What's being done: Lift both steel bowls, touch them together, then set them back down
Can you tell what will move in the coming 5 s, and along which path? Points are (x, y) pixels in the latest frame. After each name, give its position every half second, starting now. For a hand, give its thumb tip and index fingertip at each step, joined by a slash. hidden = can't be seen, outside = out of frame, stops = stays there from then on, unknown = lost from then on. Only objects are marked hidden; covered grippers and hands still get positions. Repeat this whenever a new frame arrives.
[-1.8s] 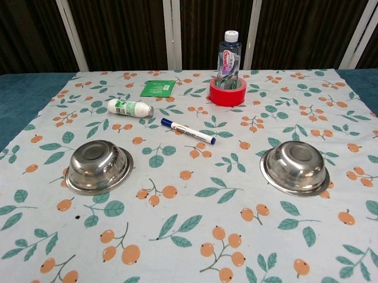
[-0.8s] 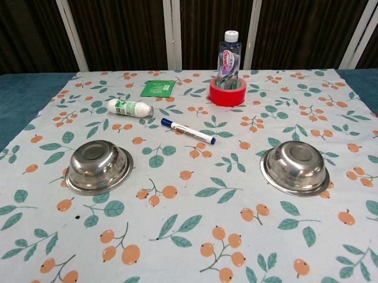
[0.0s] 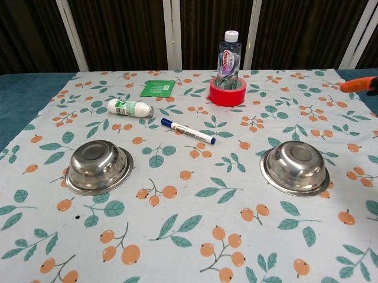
steel bowl: (295, 169) (295, 169) (295, 169) (295, 169) (293, 170) (288, 172) (290, 170) (305, 158) (320, 147) (330, 141) (336, 139)
left robot hand: outside outside outside outside outside outside outside (24, 173)/(66, 110) (60, 180)/(95, 122) (85, 184)/(113, 130) (88, 187)/(115, 137)
right robot hand: (377, 152)/(341, 88) (327, 177)/(292, 113) (294, 189)/(262, 128) (293, 187)/(264, 134) (294, 190)/(267, 144) (289, 192)/(264, 148) (291, 190)/(267, 148) (305, 177)/(280, 135) (321, 166)/(296, 123) (330, 161)/(305, 118) (336, 157)/(311, 116)

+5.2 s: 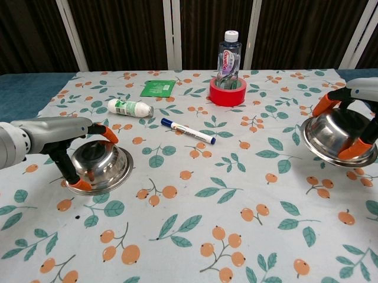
steel bowl: (99, 167) (97, 172) (90, 159) (99, 118) (91, 52) (123, 51) (155, 60) (184, 68) (177, 59) (169, 58) (176, 61)
steel bowl: (339, 137) (344, 135) (349, 122) (338, 88) (312, 47) (270, 44) (242, 54) (212, 67) (219, 61) (225, 63) (220, 66)
left robot hand: (90, 188)/(117, 141) (93, 189)/(116, 147) (85, 175)/(105, 133) (94, 130)/(105, 88) (91, 67)/(84, 15) (125, 73)/(118, 14) (159, 85)/(153, 24) (190, 98)/(180, 33) (185, 90)/(170, 21) (176, 89)/(163, 17) (184, 95)/(171, 23)
right robot hand: (339, 156)/(314, 114) (343, 154)/(318, 112) (348, 140)/(325, 98) (340, 101)/(318, 60) (323, 43)/(326, 10) (278, 37)/(286, 3) (243, 50)/(252, 19) (209, 63)/(219, 31) (211, 53)/(225, 26) (218, 55)/(231, 29) (213, 60)/(225, 30)

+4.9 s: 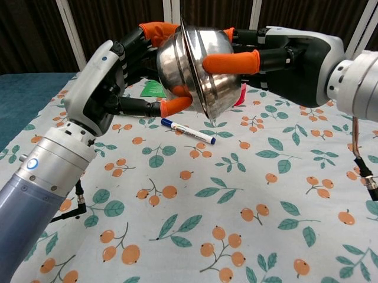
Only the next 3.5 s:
steel bowl: (182, 68) (149, 36) (70, 79) (33, 123) (60, 147) (82, 159) (86, 161) (86, 161)
steel bowl: (211, 70) (253, 50) (290, 60) (289, 107) (289, 134) (282, 157) (282, 163) (282, 163)
left robot hand: (191, 101)/(180, 28) (156, 69)/(136, 2) (70, 99)/(79, 45) (32, 138)/(50, 94) (60, 157)/(75, 119) (98, 165)/(114, 115) (89, 136)/(107, 75) (0, 91)/(7, 27)
right robot hand: (204, 64)/(217, 34) (248, 47)/(254, 13) (292, 77)/(270, 27) (296, 132)/(261, 82) (294, 157)/(261, 113) (289, 171)/(252, 120) (289, 138)/(264, 76) (357, 73)/(347, 6)

